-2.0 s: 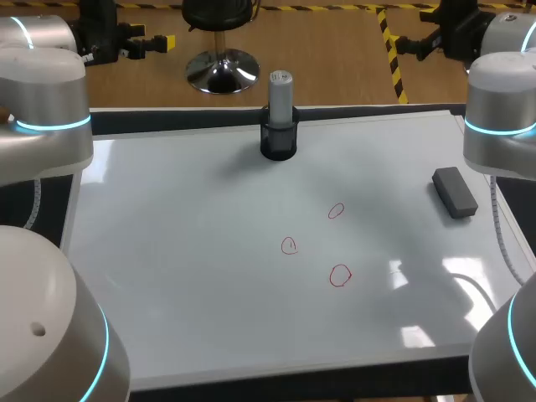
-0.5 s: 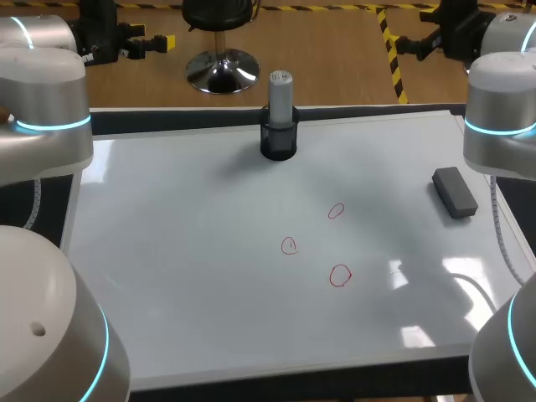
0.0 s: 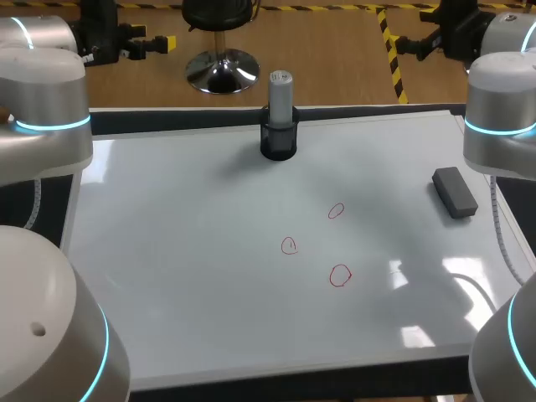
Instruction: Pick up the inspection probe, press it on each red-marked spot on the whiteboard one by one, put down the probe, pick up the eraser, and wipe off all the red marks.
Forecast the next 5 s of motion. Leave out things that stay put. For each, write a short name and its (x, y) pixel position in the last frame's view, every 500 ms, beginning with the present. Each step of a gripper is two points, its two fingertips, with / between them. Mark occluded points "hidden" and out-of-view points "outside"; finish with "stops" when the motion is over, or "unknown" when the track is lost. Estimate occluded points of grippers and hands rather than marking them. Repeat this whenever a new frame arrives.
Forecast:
robot's left gripper: (146, 29)/(173, 38) (155, 32)/(177, 43) (168, 36)/(183, 53) (181, 44)/(188, 67) (197, 58)/(199, 83) (219, 71)/(215, 97) (237, 78)/(229, 102) (252, 82)/(244, 105) (266, 87)/(258, 109) (276, 94)/(266, 115) (287, 96)/(275, 118)

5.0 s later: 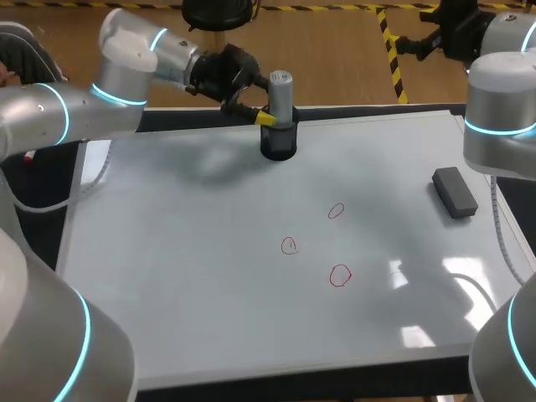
gray inspection probe: (281, 112) (281, 112) (281, 110) (282, 106) (283, 101) (284, 92) (285, 78) (284, 67) (282, 59) (280, 52) (280, 53)
robot's left gripper: (287, 96)/(275, 118) (294, 98)/(283, 119) (295, 99)/(287, 118) (297, 101)/(290, 115) (297, 95)/(290, 110) (299, 84)/(292, 99) (298, 68)/(291, 84) (299, 60)/(291, 76) (297, 50)/(289, 67) (295, 45)/(287, 61) (295, 45)/(286, 61)

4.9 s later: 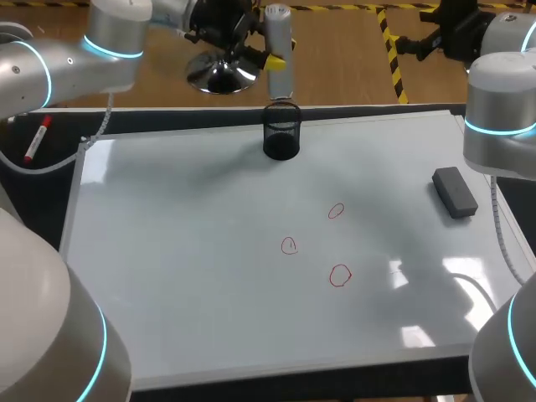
gray inspection probe: (280, 52) (281, 55) (281, 70) (281, 84) (282, 102) (285, 123) (289, 142) (292, 158) (293, 174) (291, 188) (289, 201)
robot's left gripper: (295, 45)/(286, 61) (297, 50)/(288, 66) (294, 54)/(285, 70) (295, 73)/(287, 91) (299, 96)/(292, 115) (301, 115)/(295, 135) (305, 134)/(298, 155) (310, 150)/(303, 171) (310, 167)/(303, 188) (310, 181)/(303, 202) (306, 193)/(299, 215)

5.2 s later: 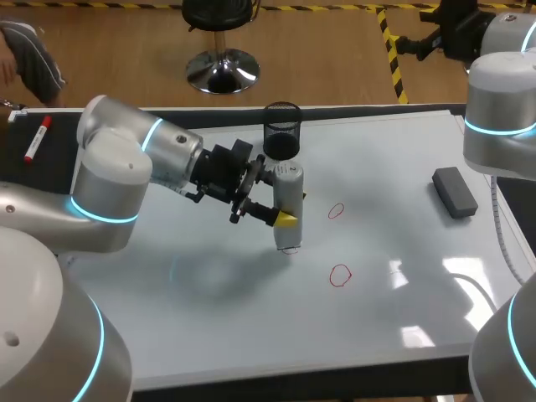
gray inspection probe: (288, 205) (289, 209) (289, 214) (290, 216) stops
robot's left gripper: (305, 197)/(299, 218) (304, 202)/(297, 223) (304, 207)/(298, 227) (309, 211)/(303, 231) stops
robot's right gripper: (389, 38)/(416, 17) (389, 38)/(416, 17) (389, 38)/(416, 17) (389, 38)/(416, 17) (389, 38)/(416, 17) (389, 38)/(416, 17) (389, 38)/(416, 17) (386, 39)/(412, 17) (397, 45)/(425, 23) (408, 49)/(437, 30) (412, 47)/(441, 29)

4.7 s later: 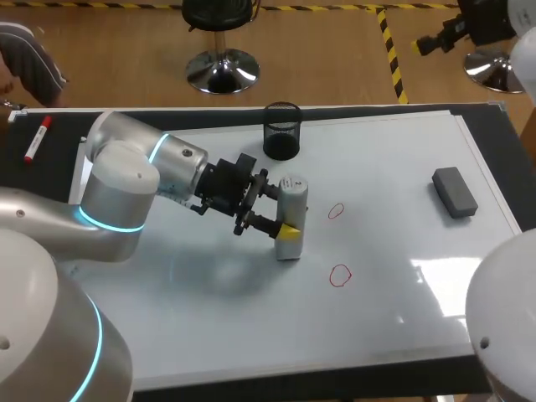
robot's right gripper: (411, 47)/(440, 29) (412, 47)/(441, 29) (424, 56)/(458, 41) (440, 72)/(477, 60) (442, 90)/(484, 81) (452, 117)/(494, 110) (449, 135)/(492, 129) (450, 151)/(490, 147) (448, 168)/(487, 165) (446, 179)/(484, 176) (440, 190)/(477, 187)

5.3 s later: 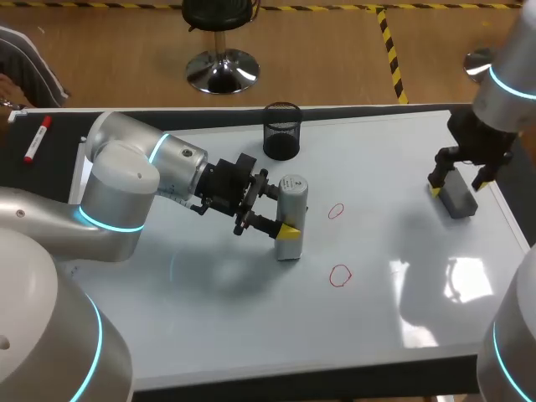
dark gray whiteboard eraser: (455, 193) (452, 192) (448, 191) (448, 190) (448, 189) (447, 189) (447, 189) (447, 189) (448, 188) (449, 183) (451, 178)
robot's right gripper: (434, 195)/(470, 190) (430, 199)/(466, 194) (430, 195)/(467, 191) (433, 192)/(471, 189) (429, 189)/(469, 188) (425, 189)/(464, 189) (424, 190)/(463, 191) (432, 192)/(456, 193) (433, 193)/(454, 194) (434, 184)/(456, 184) (437, 178)/(459, 178)

